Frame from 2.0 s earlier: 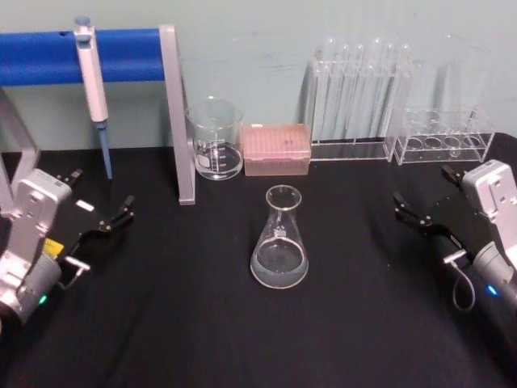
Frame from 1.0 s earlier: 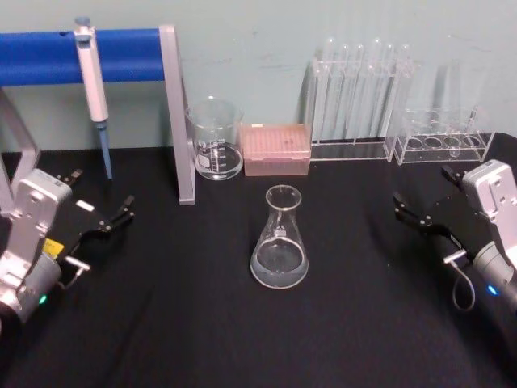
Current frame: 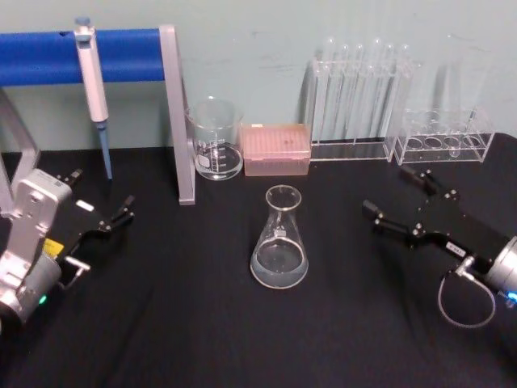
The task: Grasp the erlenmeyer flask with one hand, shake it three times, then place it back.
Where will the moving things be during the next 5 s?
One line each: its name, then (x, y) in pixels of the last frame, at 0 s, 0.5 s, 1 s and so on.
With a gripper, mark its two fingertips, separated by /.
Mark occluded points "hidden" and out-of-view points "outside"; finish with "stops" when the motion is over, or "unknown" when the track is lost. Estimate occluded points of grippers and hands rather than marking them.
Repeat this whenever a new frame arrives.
robot's right gripper: (368, 207)/(404, 174) (338, 229)/(367, 193) (315, 241)/(341, 205) (297, 241)/(321, 206) (281, 237)/(304, 200) (271, 231)/(292, 194) (268, 228)/(289, 191) (268, 227)/(289, 191) (268, 226)/(290, 191) stops

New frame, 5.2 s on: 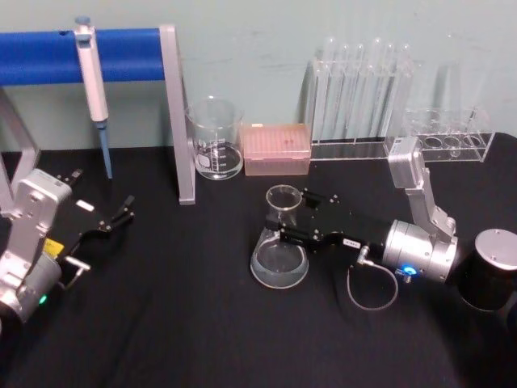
glass erlenmeyer flask: (280, 242) (281, 240) (279, 235) (279, 212) (293, 188) (318, 180) (343, 172) (346, 172) (316, 184) (286, 196) (275, 198)
robot's right gripper: (271, 220)/(286, 196) (274, 216)/(284, 200) (273, 216)/(283, 200) (269, 189)/(280, 172) (298, 142)/(316, 129) (352, 130)/(373, 122) (363, 134)/(385, 126) (338, 141)/(358, 131) (259, 183)/(273, 164) (236, 201)/(248, 180) (308, 147)/(326, 133)

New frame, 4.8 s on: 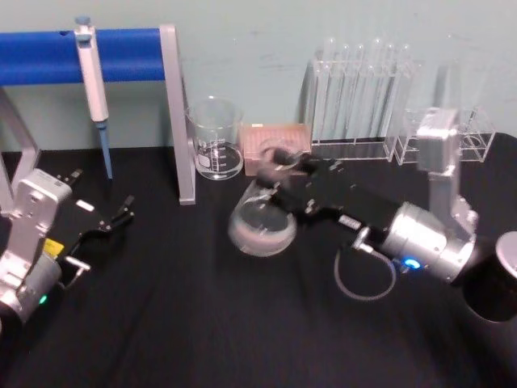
glass erlenmeyer flask: (267, 203) (287, 190) (306, 178) (310, 175) (276, 196) (330, 172) (367, 156) (333, 171) (302, 185) (291, 192) (290, 200)
robot's right gripper: (264, 174)/(279, 156) (373, 122)/(394, 112) (392, 117)/(414, 108) (301, 147)/(319, 132) (259, 174)/(272, 155) (310, 141)/(328, 128) (390, 120)/(411, 112) (356, 130)/(375, 119) (294, 157)/(310, 142) (287, 162)/(302, 147) (285, 171)/(299, 155)

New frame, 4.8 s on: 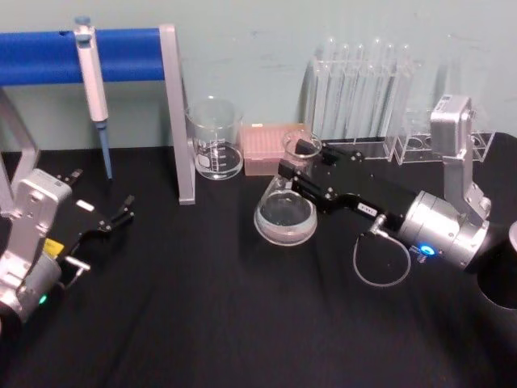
glass erlenmeyer flask: (290, 193) (291, 209) (287, 224) (284, 236) (283, 240) stops
robot's right gripper: (286, 165)/(300, 150) (284, 184)/(297, 168) (281, 200)/(293, 184) (276, 212)/(287, 195) (274, 217)/(285, 200) (273, 220)/(284, 204) (274, 221)/(285, 204) (275, 220)/(286, 204) (275, 220)/(286, 204) (272, 224)/(288, 201) (269, 231)/(293, 195)

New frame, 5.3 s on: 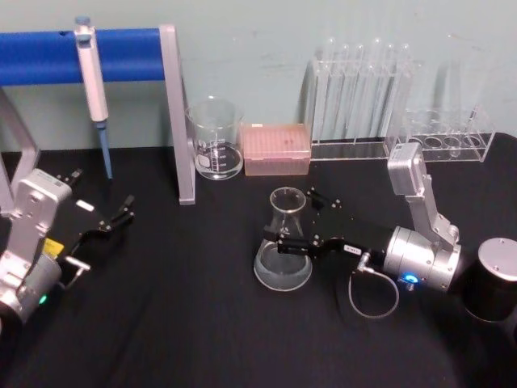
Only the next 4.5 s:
robot's right gripper: (269, 231)/(293, 195) (273, 235)/(298, 200) (297, 250)/(320, 215) (344, 208)/(376, 179) (358, 148)/(401, 129) (353, 190)/(395, 175) (357, 193)/(398, 179) stops

